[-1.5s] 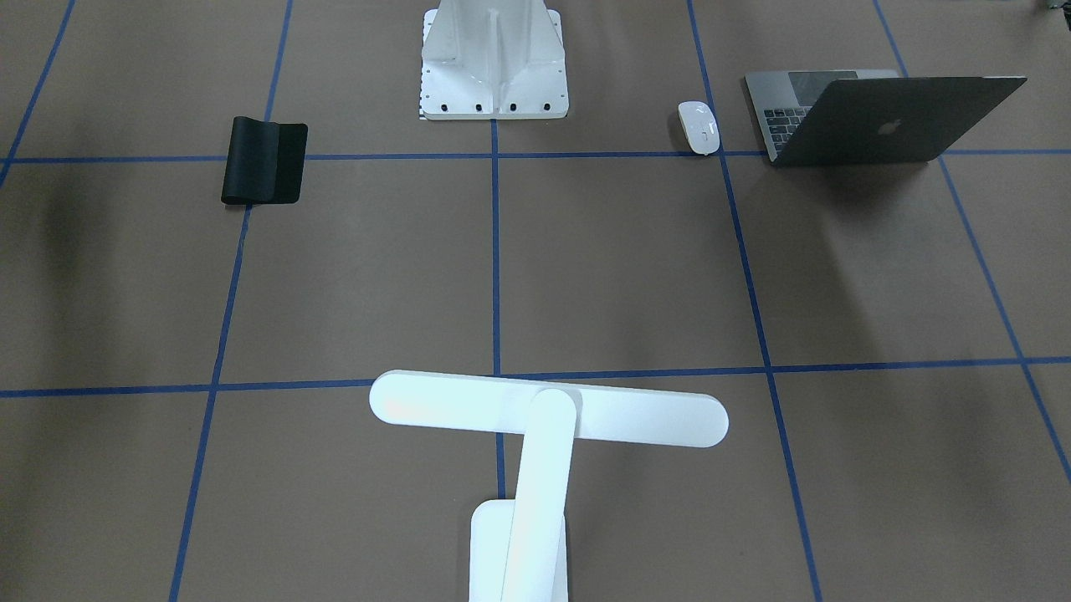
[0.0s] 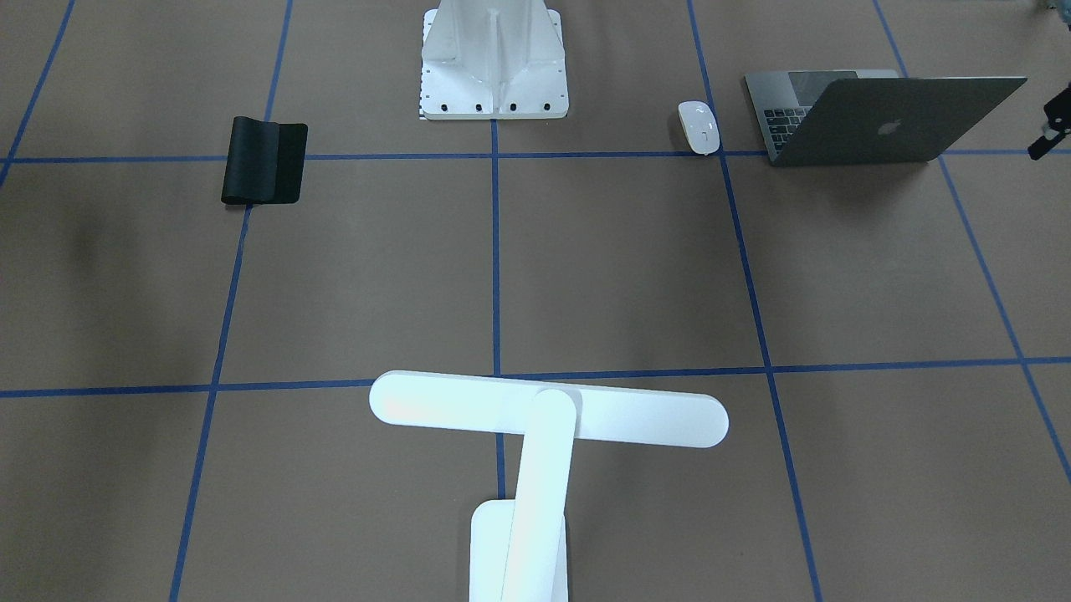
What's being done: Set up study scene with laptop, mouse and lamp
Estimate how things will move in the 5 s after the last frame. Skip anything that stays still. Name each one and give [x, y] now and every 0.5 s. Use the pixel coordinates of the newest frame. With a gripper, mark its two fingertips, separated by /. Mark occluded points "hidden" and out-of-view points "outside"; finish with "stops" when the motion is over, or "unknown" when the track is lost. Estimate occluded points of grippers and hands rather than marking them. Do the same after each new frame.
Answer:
robot's left gripper: outside/[1031, 156] [972, 164]/[918, 121] [884, 126]/[845, 74] [851, 127]/[819, 74] [830, 123]/[803, 69] [841, 121]/[813, 69] [850, 116]/[822, 65] [852, 113]/[825, 62] [866, 118]/[840, 69] [868, 120]/[848, 79] [859, 117]/[849, 88]
robot's right gripper: outside [16, 239]/outside [32, 240]/outside [35, 241]/outside [38, 242]/outside [42, 242]/outside stops

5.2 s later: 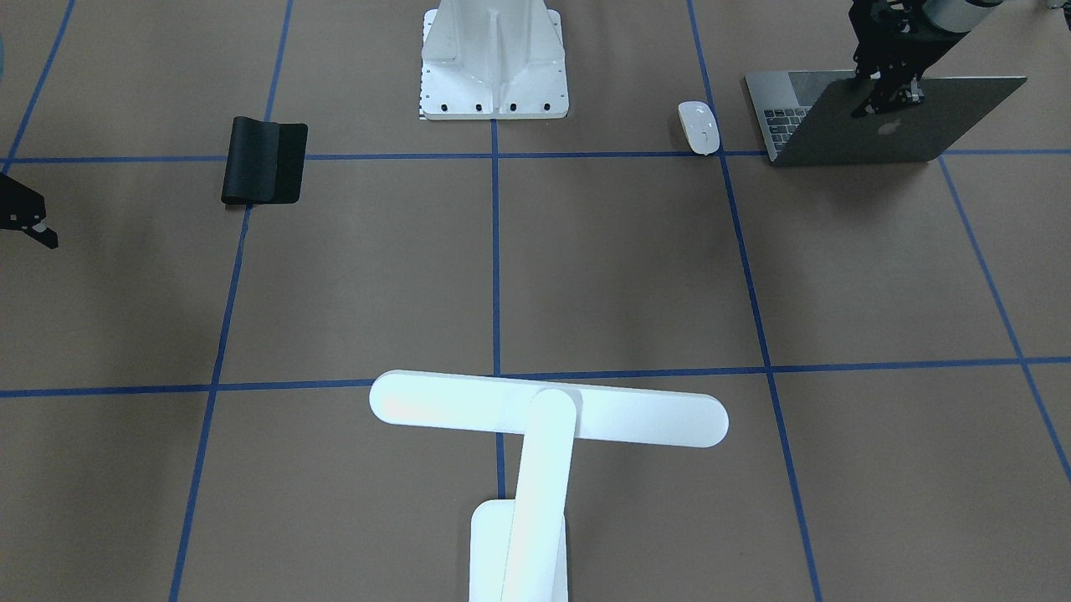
grey open laptop: [872, 119] [870, 121] [869, 125] [872, 136] [873, 162] [871, 206] [869, 250] [840, 267] [779, 255] [719, 244] [700, 255]
robot's left gripper: [859, 117]/[849, 91] [858, 116]/[855, 108] [858, 115]/[857, 113] [866, 125]/[865, 123] [870, 154]/[869, 151] [866, 189]/[864, 186] [851, 241]/[850, 238] [751, 236]/[750, 232] [670, 215]/[669, 212] [653, 222]/[652, 219] [649, 235]/[648, 232]

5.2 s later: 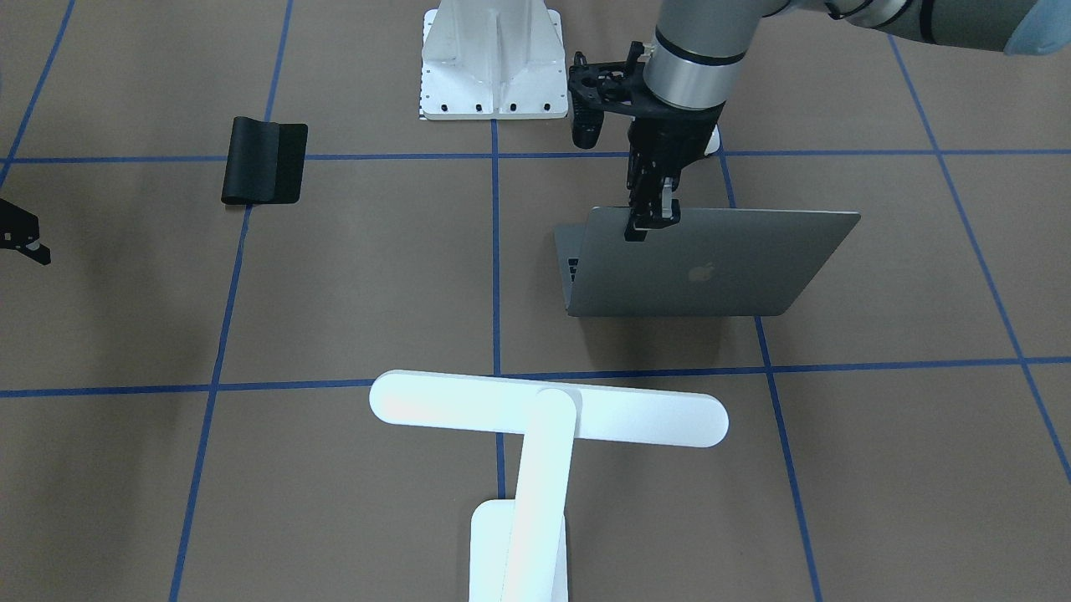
grey open laptop: [698, 261] [689, 274] [681, 288] [674, 302] [674, 315] [670, 321] [666, 325] [659, 325] stops
robot's left gripper: [636, 238]/[635, 235] [614, 245]/[614, 242] [618, 259]/[618, 256] [615, 292]/[615, 289] [621, 308]/[620, 305] [618, 316]/[617, 313] [611, 315]/[610, 312] [605, 317]/[598, 287] [627, 298]/[611, 251] [714, 274]/[674, 226] [807, 242]/[756, 201]
robot's right gripper: [42, 257]/outside [43, 257]/outside [43, 257]/outside [43, 258]/outside [43, 258]/outside [42, 258]/outside [42, 259]/outside [42, 259]/outside [42, 259]/outside [70, 224]/outside [201, 158]/[140, 177]

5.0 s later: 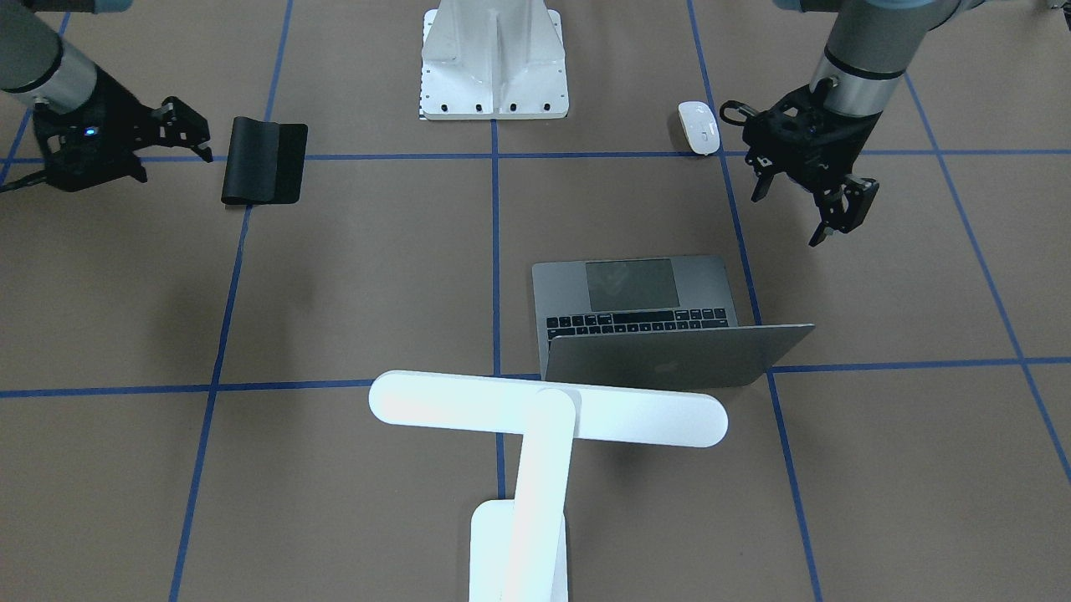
robot's left gripper: [812, 242]/[760, 201] [851, 227]/[799, 189] [870, 224]/[818, 186] [874, 225]/[821, 186] stops
robot's right gripper: [208, 156]/[147, 174] [274, 134]/[218, 148] [245, 130]/[193, 142] [236, 134]/[191, 147] [241, 143]/[201, 154] [251, 151]/[213, 161] [253, 158]/[218, 167] [250, 160]/[221, 167] stops

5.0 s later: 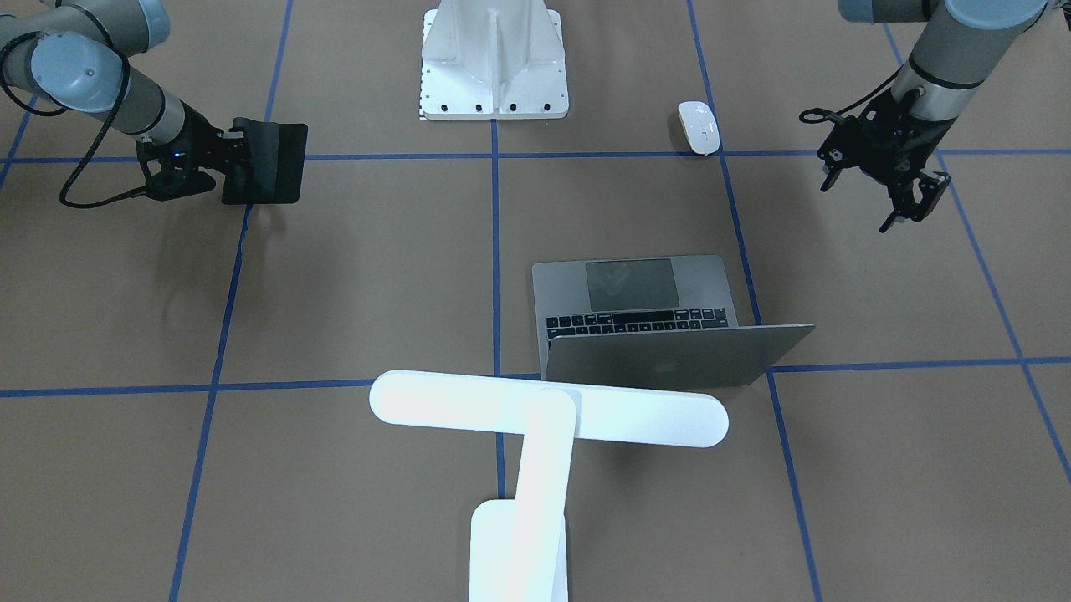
black mouse pad: [264, 162] [264, 162] [265, 162] [266, 162] [262, 174] [257, 186] [265, 198] [301, 212] [332, 235] [362, 258] [393, 282]
robot's right gripper: [245, 163]/[224, 168] [243, 164]/[221, 169] [241, 164]/[221, 168] [234, 166]/[228, 167] [234, 172]/[233, 172] [228, 170]/[227, 170] [251, 187]/[250, 188] [289, 203]/[287, 203] [347, 254]/[346, 254] [376, 271]/[374, 272] [383, 270]/[381, 270]

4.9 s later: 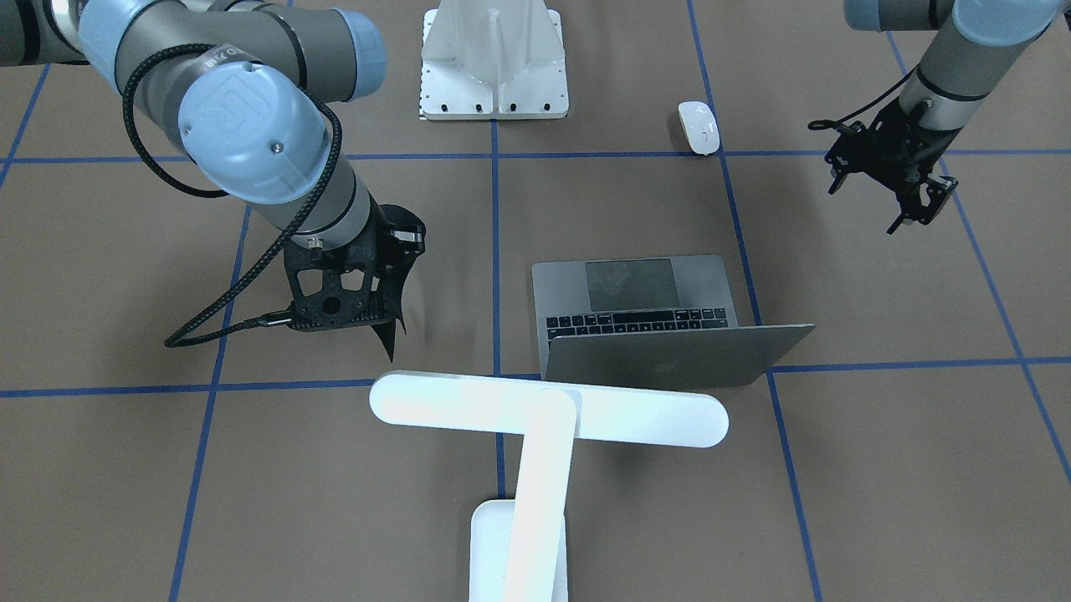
black mouse pad: [387, 276] [418, 304] [447, 329] stops
robot's left gripper: [889, 229]/[836, 192] [889, 229]/[836, 192] [890, 227]/[833, 194] [880, 214]/[822, 186] [842, 185]/[786, 165] [788, 145]/[736, 133] [756, 121]/[706, 115] [746, 120]/[698, 120] [727, 128]/[679, 127] stops
robot's right gripper: [382, 270]/[381, 270] [395, 267]/[372, 269] [416, 258]/[346, 267] [379, 238]/[304, 254] [371, 240]/[299, 263] [377, 237]/[307, 264] stops

